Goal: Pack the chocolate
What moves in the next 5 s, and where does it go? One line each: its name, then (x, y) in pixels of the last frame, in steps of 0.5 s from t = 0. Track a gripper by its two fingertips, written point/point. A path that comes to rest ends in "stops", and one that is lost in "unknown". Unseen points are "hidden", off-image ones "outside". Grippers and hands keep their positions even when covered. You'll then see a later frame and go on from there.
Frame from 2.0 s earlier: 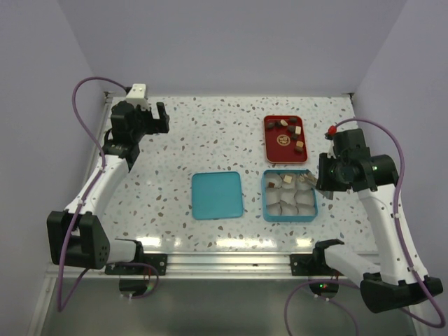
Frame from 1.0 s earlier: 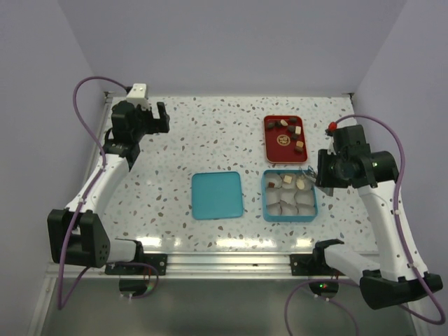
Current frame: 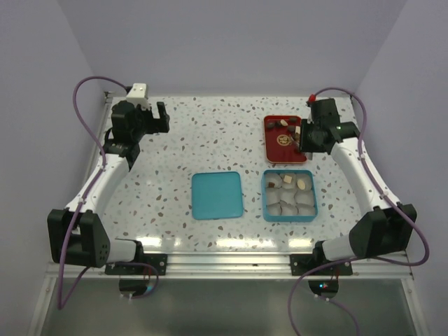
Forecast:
metal tongs: (301, 146) (300, 144) (300, 143) (299, 142) (299, 142) (300, 148) (293, 173) (294, 188) (292, 193) (291, 195) (290, 186)
dark square chocolate: (295, 136) (295, 136) (295, 136) (295, 136) (295, 135) (292, 136) (279, 161) (276, 179) (273, 186) (271, 193) (270, 197)
robot's right gripper: (302, 148)/(309, 148) (300, 146)/(307, 146) (300, 144)/(307, 144) (298, 144)/(305, 144) (300, 144)/(306, 144) (302, 150)/(308, 150) (297, 176)/(303, 176) (300, 189)/(306, 189) (298, 195)/(304, 194) stops

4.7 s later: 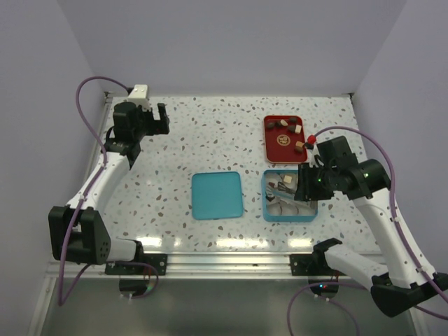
metal tongs: (290, 196) (290, 177) (290, 158) (284, 133) (279, 123) (278, 126) (280, 130) (281, 131) (280, 129) (282, 130) (285, 132)
robot's right gripper: (296, 197)/(305, 197) (300, 192)/(307, 192) (295, 163)/(303, 162) (285, 133)/(292, 132) (280, 125)/(286, 125) (280, 127)/(287, 126) (281, 134)/(288, 133) (283, 134)/(291, 133) (281, 130)/(288, 130) (281, 132)/(286, 132) (287, 132)/(292, 131)

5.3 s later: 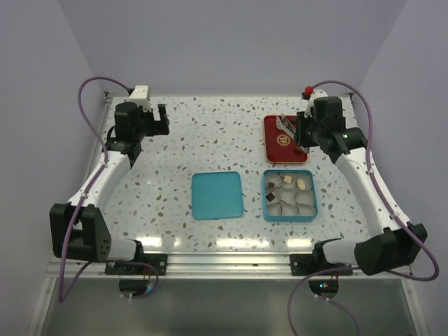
metal tongs: (292, 133) (306, 156) (311, 157) (305, 167) (302, 176) (302, 182) (302, 188) (303, 192) (305, 195) (305, 195) (306, 192)
brown oval chocolate: (281, 121) (295, 145) (295, 144) (288, 155) (284, 165) (284, 172) (285, 179) (287, 182) (288, 186) (288, 188) (288, 192)
robot's right gripper: (296, 137)/(302, 137) (310, 159)/(316, 159) (317, 161)/(323, 161) (311, 170)/(317, 170) (308, 176)/(314, 176) (307, 186)/(313, 186) (306, 190)/(312, 190) (308, 194)/(314, 195) (309, 197)/(315, 198) stops

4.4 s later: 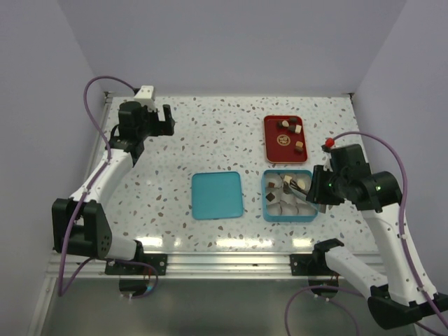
metal tongs: (305, 195) (306, 193) (308, 190) (309, 185) (305, 171) (294, 143) (289, 135) (290, 132) stops
brown oval chocolate: (288, 187) (288, 191) (288, 195) stops
robot's right gripper: (308, 197)/(315, 198) (308, 198)/(315, 198) (308, 198)/(315, 199) (312, 185)/(319, 186) (305, 171)/(311, 171) (294, 141)/(300, 141) (289, 135)/(294, 135) stops

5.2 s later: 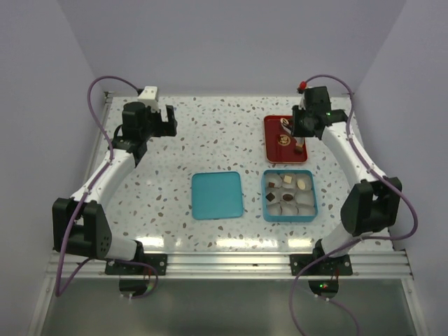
metal tongs: (293, 132) (300, 153) (303, 172) (291, 186) (292, 196) (294, 202) (293, 207) stops
dark ridged chocolate: (285, 123) (287, 142) (286, 161) (270, 176) (270, 184) (271, 190) (271, 196) (271, 199) stops
robot's left gripper: (153, 121)/(176, 122) (153, 121)/(176, 123) (155, 122)/(178, 124) (157, 123)/(180, 125) (158, 123)/(182, 126) (165, 124)/(188, 128) stops
robot's right gripper: (293, 133)/(298, 133) (304, 150)/(309, 150) (310, 174)/(315, 174) (298, 188)/(303, 188) (300, 198)/(305, 198) (302, 204)/(307, 205) (301, 209)/(306, 209) stops

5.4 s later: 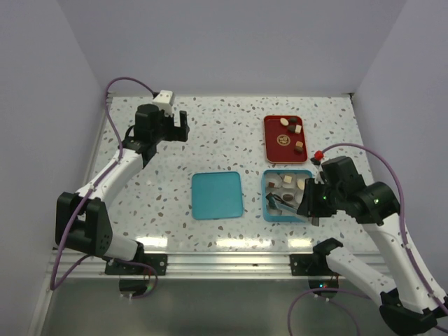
metal tongs: (293, 209) (293, 209) (295, 204) (305, 172) (303, 155) (300, 138) (290, 125) (291, 121) (294, 125) stops
dark ridged chocolate: (272, 202) (271, 209) stops
robot's right gripper: (299, 211)/(304, 211) (298, 211)/(305, 211) (299, 207)/(305, 207) (307, 176)/(313, 176) (300, 160)/(306, 160) (298, 140)/(304, 140) (287, 125)/(295, 125) (296, 121)/(303, 121) (295, 129)/(301, 129) stops

